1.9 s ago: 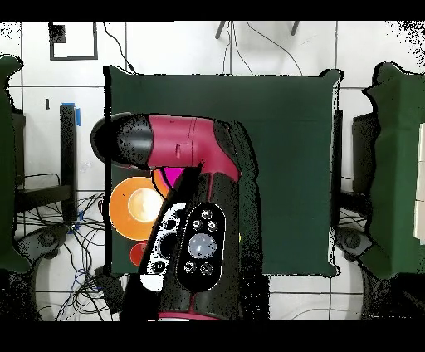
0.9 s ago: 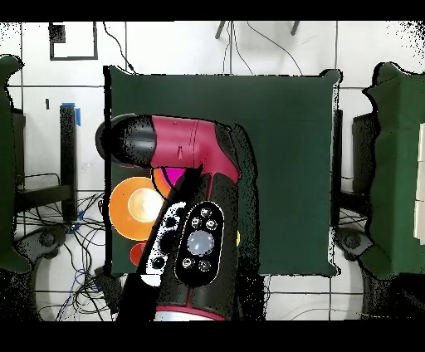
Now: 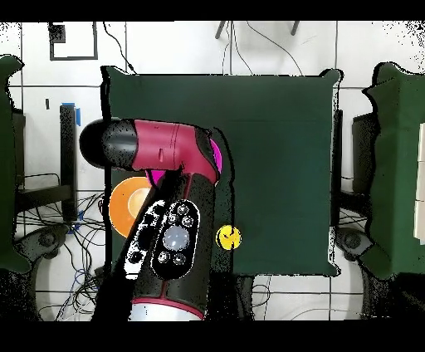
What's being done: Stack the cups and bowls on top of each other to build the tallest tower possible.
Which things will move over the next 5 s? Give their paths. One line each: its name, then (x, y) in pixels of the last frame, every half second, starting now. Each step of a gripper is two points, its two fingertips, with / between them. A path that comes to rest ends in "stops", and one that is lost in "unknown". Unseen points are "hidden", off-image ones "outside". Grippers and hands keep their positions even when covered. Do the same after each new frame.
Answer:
magenta bowl: (184, 160) (178, 164) (180, 166) (184, 167) (188, 171) (189, 174) (187, 176) (187, 178) (190, 179) stops
gripper: (161, 143)/(161, 143) (159, 145)/(159, 145) (163, 144)/(163, 144) (169, 146)/(169, 146) (173, 151)/(173, 151) (171, 154)/(171, 154) (168, 155)/(168, 155) (168, 157)/(168, 157) (173, 158)/(173, 158) stops

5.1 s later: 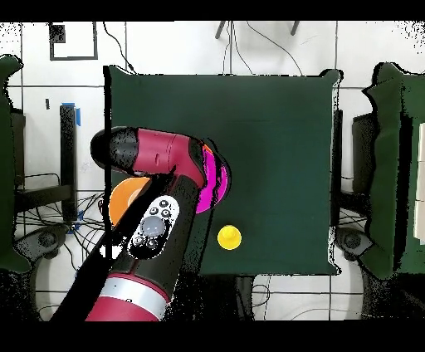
gripper: (174, 156)/(174, 156) (173, 155)/(173, 155) (173, 152)/(173, 152) (163, 146)/(173, 155) (159, 145)/(169, 154) (162, 143)/(172, 152) (162, 136)/(172, 145) (155, 129)/(167, 140) (147, 130)/(160, 142) (142, 129)/(155, 141) (131, 132)/(144, 144)

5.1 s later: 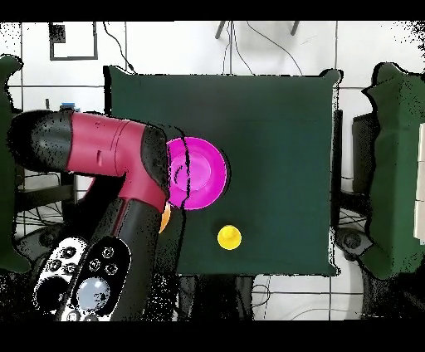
gripper: (126, 133)/(138, 145) (121, 132)/(133, 144) (122, 134)/(132, 146) (123, 134)/(134, 146) (131, 137)/(141, 148) (137, 140)/(147, 150) (138, 143)/(147, 153) (135, 151)/(143, 161) (129, 160)/(136, 171) (129, 165)/(135, 177) (126, 172)/(131, 184)

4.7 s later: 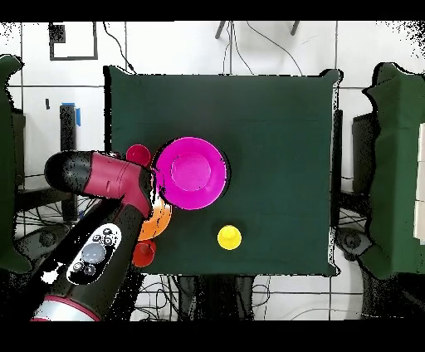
gripper: (128, 167)/(134, 179) (125, 176)/(130, 188) (125, 177)/(129, 189) (124, 175)/(128, 186) (125, 177)/(129, 188) (126, 177)/(130, 189) (128, 176)/(132, 188) (130, 179)/(134, 190) (130, 179)/(134, 190) (130, 179)/(134, 190) (131, 184)/(132, 187)

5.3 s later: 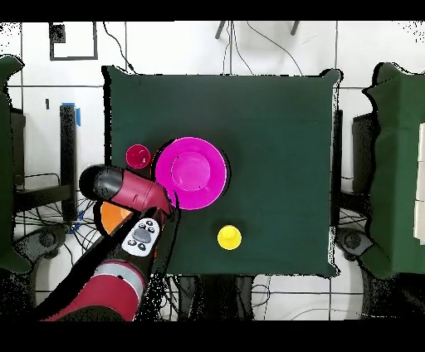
orange bowl: (133, 212) (133, 214) (135, 215) (128, 218) (115, 223) (103, 229) (97, 230) (92, 229) (104, 223) (116, 216) (125, 211)
gripper: (131, 186)/(131, 188) (129, 192)/(129, 192) (127, 193)/(127, 193) (119, 192)/(119, 192) (104, 200)/(104, 200) (94, 204)/(94, 204) (88, 204)/(88, 204) (85, 199)/(85, 199) (97, 191)/(97, 191) (108, 183)/(108, 183) (117, 177)/(117, 177)

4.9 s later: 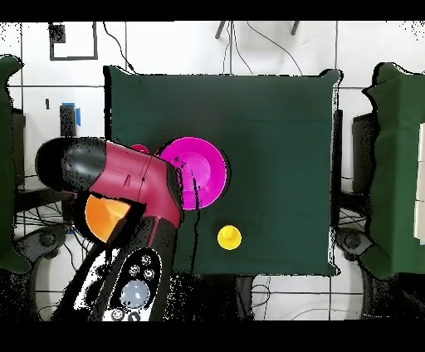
orange bowl: (121, 212) (140, 207) (151, 205) (156, 206) (154, 204) (155, 194) (161, 188) (171, 186) (174, 187) (183, 183) (183, 180)
gripper: (114, 178)/(114, 178) (134, 173)/(134, 173) (148, 172)/(148, 172) (153, 171)/(153, 171) (152, 169)/(152, 169) (152, 157)/(152, 157) (158, 151)/(158, 151) (169, 152)/(169, 152) (174, 153)/(174, 153) (183, 148)/(183, 148) (183, 144)/(183, 144)

